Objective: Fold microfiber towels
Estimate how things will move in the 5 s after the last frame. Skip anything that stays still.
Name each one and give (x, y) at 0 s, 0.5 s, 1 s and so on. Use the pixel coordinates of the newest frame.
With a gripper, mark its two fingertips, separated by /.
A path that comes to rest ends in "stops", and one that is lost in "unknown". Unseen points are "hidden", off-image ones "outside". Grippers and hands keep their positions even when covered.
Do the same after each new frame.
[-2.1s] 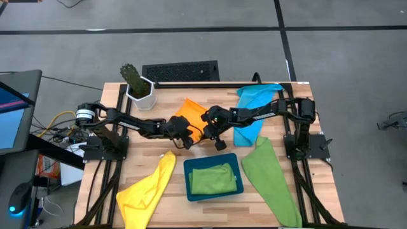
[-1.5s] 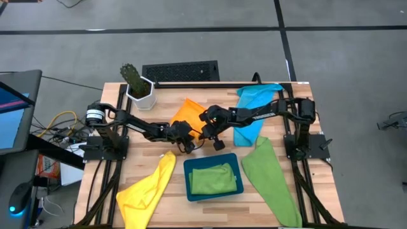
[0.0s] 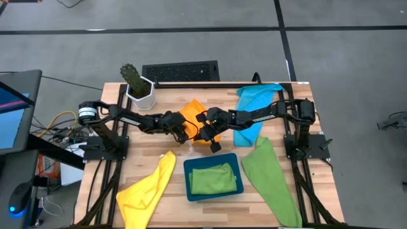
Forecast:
robot's right gripper: (194, 140)/(194, 139) (190, 136)/(189, 135) (189, 135)/(189, 134) (188, 136)/(188, 135) (187, 137)/(187, 137) (186, 136)/(186, 136) (187, 137)/(186, 137) (188, 138)/(187, 137) (186, 136)/(185, 136) stops

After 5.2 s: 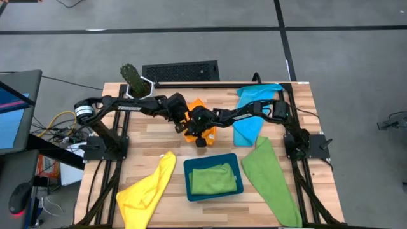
robot's left gripper: (185, 118)/(185, 118) (184, 126)/(184, 126) (182, 131)/(182, 131) (189, 131)/(189, 131) (189, 136)/(189, 136) (187, 135)/(187, 135) (187, 135)/(187, 135) (187, 135)/(187, 135) (186, 136)/(186, 136) (186, 134)/(186, 134) (189, 131)/(189, 131)
robot's right gripper: (185, 136)/(185, 135) (186, 136)/(186, 134) (182, 131)/(181, 124) (213, 113)/(211, 107) (223, 137)/(220, 132) (217, 138)/(212, 133) (216, 136)/(212, 131) (216, 137)/(213, 134) (214, 132)/(214, 131) (212, 125)/(211, 124) (210, 120)/(210, 120)

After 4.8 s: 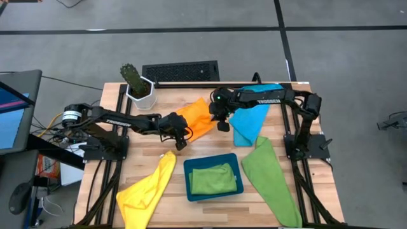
robot's left gripper: (189, 133)/(189, 133) (190, 132)/(190, 132) (193, 136)/(193, 136) (194, 135)/(194, 135) (194, 138)/(194, 138) (193, 138)/(193, 138) (193, 126)/(193, 126) (190, 134)/(190, 134) (190, 136)/(190, 136) (194, 136)/(194, 136) (194, 136)/(194, 136)
robot's right gripper: (211, 121)/(211, 120) (209, 119)/(209, 119) (210, 118)/(210, 117) (211, 122)/(211, 121) (216, 117)/(216, 115) (217, 113)/(217, 111) (214, 115)/(213, 112) (212, 114)/(212, 111) (213, 110)/(213, 109) (235, 103)/(235, 103) (219, 121)/(219, 121)

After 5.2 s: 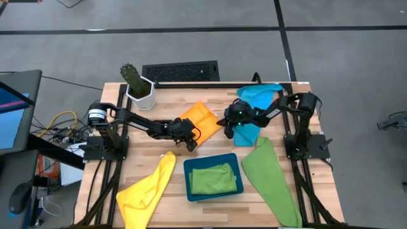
robot's left gripper: (194, 136)/(194, 136) (191, 127)/(191, 127) (186, 122)/(186, 122) (177, 121)/(177, 121) (171, 122)/(175, 124) (173, 124)/(174, 124) (177, 124)/(177, 124) (178, 126)/(178, 126) (182, 120)/(182, 120) (189, 125)/(189, 125) (193, 135)/(193, 135)
robot's right gripper: (217, 123)/(217, 123) (214, 116)/(214, 116) (205, 119)/(205, 119) (204, 112)/(204, 111) (204, 115)/(204, 115) (199, 127)/(199, 127) (186, 135)/(186, 135) (188, 137)/(188, 137) (205, 119)/(205, 119) stops

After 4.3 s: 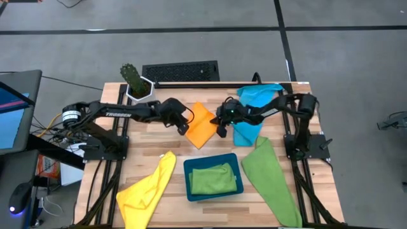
robot's left gripper: (188, 121)/(188, 121) (192, 132)/(192, 132) (195, 140)/(195, 140) (196, 146)/(196, 146) (197, 145)/(197, 145) (197, 145)/(197, 145) (197, 145)/(197, 145) (197, 146)/(197, 146) (197, 146)/(197, 146) (197, 146)/(197, 146) (195, 140)/(195, 140)
robot's right gripper: (210, 121)/(210, 121) (206, 120)/(206, 120) (206, 119)/(206, 119) (206, 111)/(206, 110) (195, 115)/(195, 114) (204, 117)/(204, 116) (211, 118)/(211, 117) (211, 115)/(211, 114) (207, 122)/(207, 122) (212, 122)/(212, 122) (215, 125)/(215, 125)

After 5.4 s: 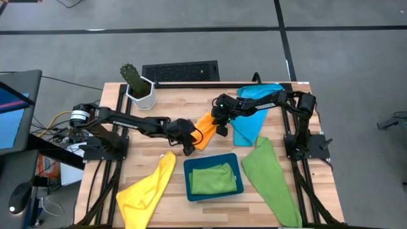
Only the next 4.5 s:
robot's left gripper: (196, 142)/(196, 142) (194, 143)/(196, 148) (200, 144)/(200, 145) (196, 151)/(196, 152) (200, 134)/(200, 134) (198, 148)/(198, 148) (198, 138)/(198, 138) (203, 142)/(203, 142) (195, 147)/(195, 147) (199, 135)/(199, 135)
robot's right gripper: (214, 125)/(214, 125) (214, 125)/(214, 125) (213, 125)/(213, 124) (215, 121)/(215, 120) (214, 121)/(214, 121) (214, 121)/(214, 120) (214, 114)/(214, 114) (219, 118)/(219, 117) stops

